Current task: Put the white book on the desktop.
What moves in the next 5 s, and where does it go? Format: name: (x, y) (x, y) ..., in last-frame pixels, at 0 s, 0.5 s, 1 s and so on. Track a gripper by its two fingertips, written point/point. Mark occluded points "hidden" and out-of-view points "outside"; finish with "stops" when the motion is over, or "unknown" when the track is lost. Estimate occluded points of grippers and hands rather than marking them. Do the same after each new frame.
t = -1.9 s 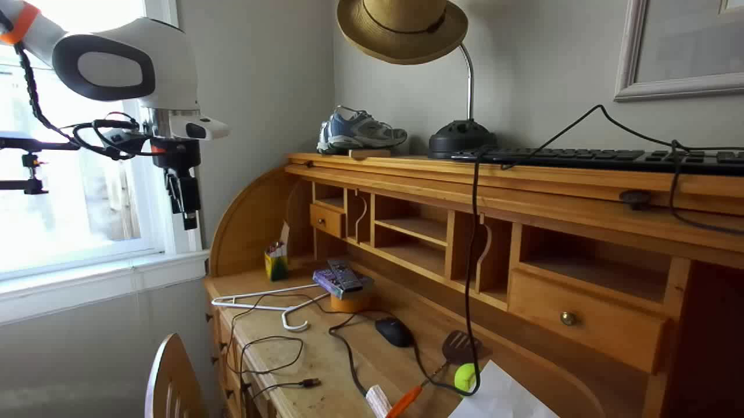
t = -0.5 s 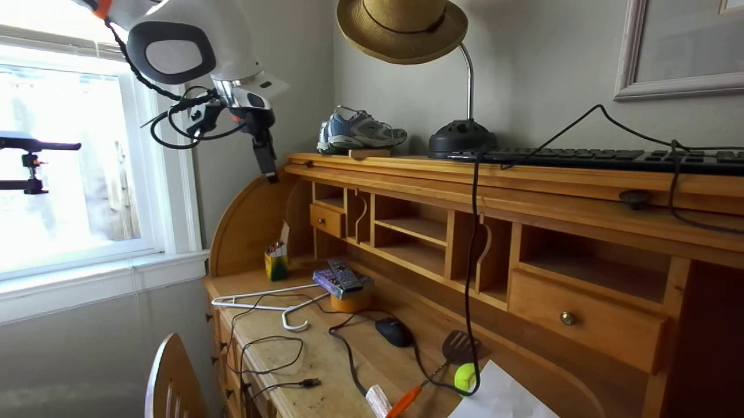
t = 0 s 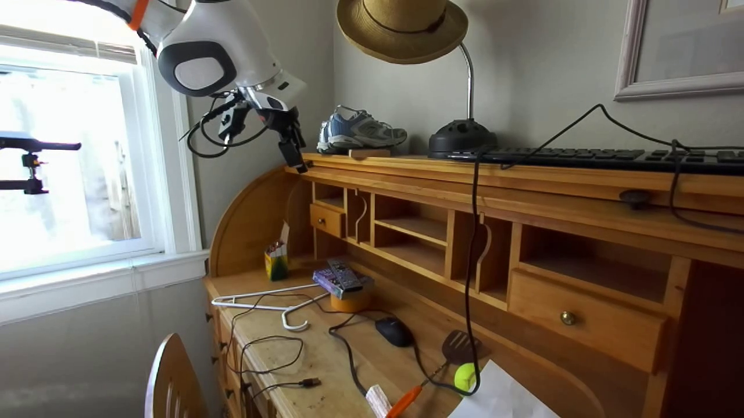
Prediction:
white paperback book: (369, 153) (369, 153) (369, 153) (369, 153) (369, 153) (369, 153) (369, 152) (372, 149) (379, 144) (384, 141) (390, 137)
gripper: (304, 173)/(302, 150) (309, 168)/(307, 145) (332, 156)/(333, 130) (346, 160)/(348, 133) (357, 162)/(359, 134) (360, 163)/(362, 138) (359, 159)/(361, 145) (362, 155)/(363, 148) (375, 148)/(375, 141) (381, 140)/(380, 133) (389, 135)/(388, 128)

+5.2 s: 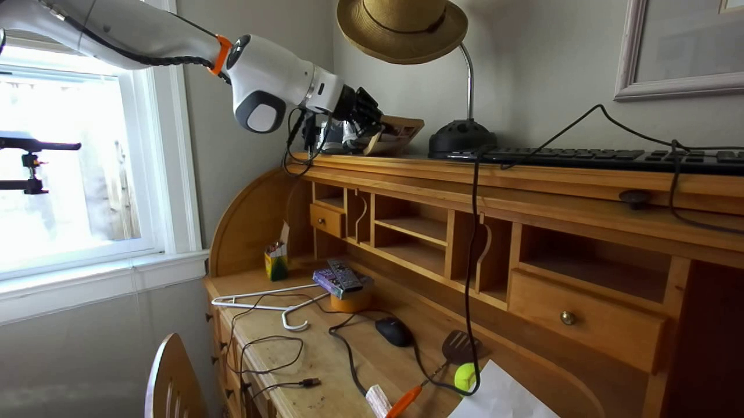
white paperback book: (393, 136) (395, 129) (389, 119) (372, 127) (352, 146) (332, 166) (324, 202) (334, 224) (341, 236) (335, 260) (336, 289)
gripper: (391, 130)/(390, 124) (391, 114)/(389, 108) (388, 102)/(386, 96) (380, 83)/(379, 76) (367, 95)/(367, 87) (348, 157)/(349, 147) (341, 202)/(344, 192) (348, 223)/(351, 214) (349, 223)/(352, 214) (339, 253)/(343, 244) (341, 280)/(345, 271)

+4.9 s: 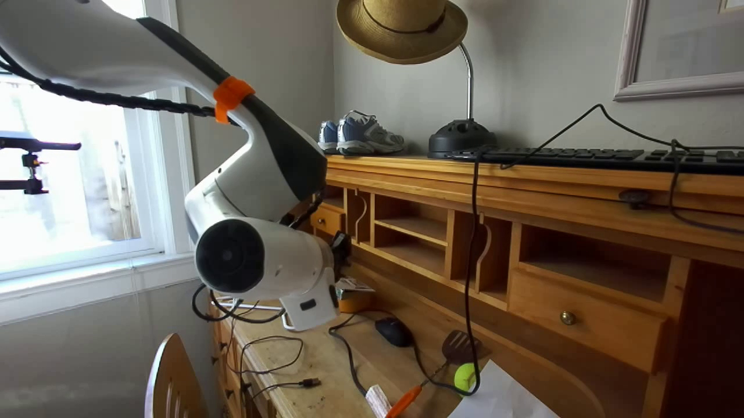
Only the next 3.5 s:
white paperback book: (335, 283) (340, 305) (346, 326) (346, 337) (347, 345) stops
gripper: (341, 275)/(345, 266) (340, 301)/(345, 292) (343, 324)/(348, 315) (336, 336)/(342, 327) (308, 359)/(325, 330) (284, 363)/(308, 316) (262, 364)/(277, 311) (275, 319)/(266, 283)

